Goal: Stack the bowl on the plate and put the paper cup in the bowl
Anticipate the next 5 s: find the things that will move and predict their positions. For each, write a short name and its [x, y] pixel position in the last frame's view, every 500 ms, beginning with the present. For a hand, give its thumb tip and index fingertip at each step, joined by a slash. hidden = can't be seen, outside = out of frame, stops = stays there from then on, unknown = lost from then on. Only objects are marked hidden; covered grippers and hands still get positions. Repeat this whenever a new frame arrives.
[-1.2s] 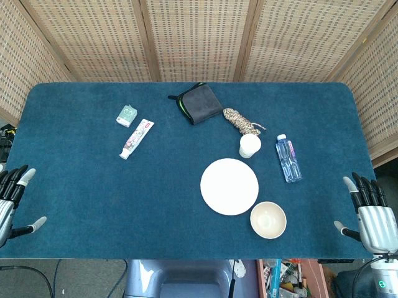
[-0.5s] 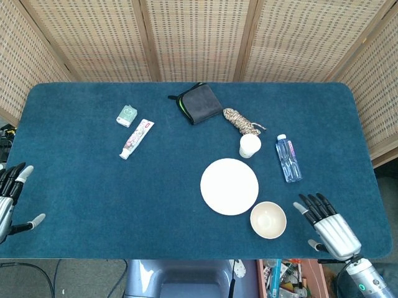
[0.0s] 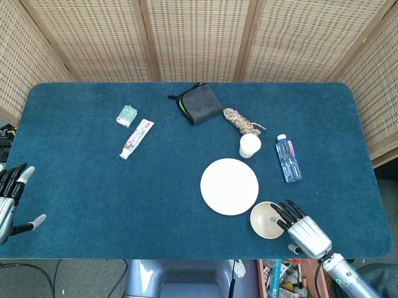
beige bowl: [268, 220] [259, 216] [248, 202] [236, 183] [231, 178] [236, 178] stops
white paper cup: [250, 145] [250, 145] [250, 145] [250, 145] [250, 145] [250, 145] [250, 145] [250, 145] [250, 145] [248, 144] [244, 156]
left robot hand: [45, 215]/[34, 168] [46, 215]/[35, 167] [47, 214]/[37, 166] [48, 212]/[38, 164] [47, 211]/[36, 163] [46, 211]/[35, 163] [47, 209]/[36, 161] [49, 205]/[38, 159] stops
right robot hand: [289, 246]/[271, 219] [276, 233]/[268, 218] [263, 214]/[258, 205] [250, 195]/[245, 185] [242, 191]/[233, 176] [245, 197]/[229, 170] [254, 186]/[238, 157] [259, 162]/[250, 140] [258, 157]/[253, 143] [255, 152]/[251, 140] [253, 165]/[248, 153]

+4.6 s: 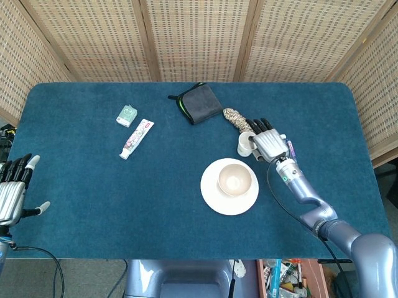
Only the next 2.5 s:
white paper cup: [247, 144] [244, 160] [240, 173] [236, 176] stops
right robot hand: [254, 151]/[250, 139] [252, 168]/[247, 157] [250, 182]/[243, 172] [246, 185]/[238, 176] [247, 187]/[236, 176] [254, 192]/[234, 170]

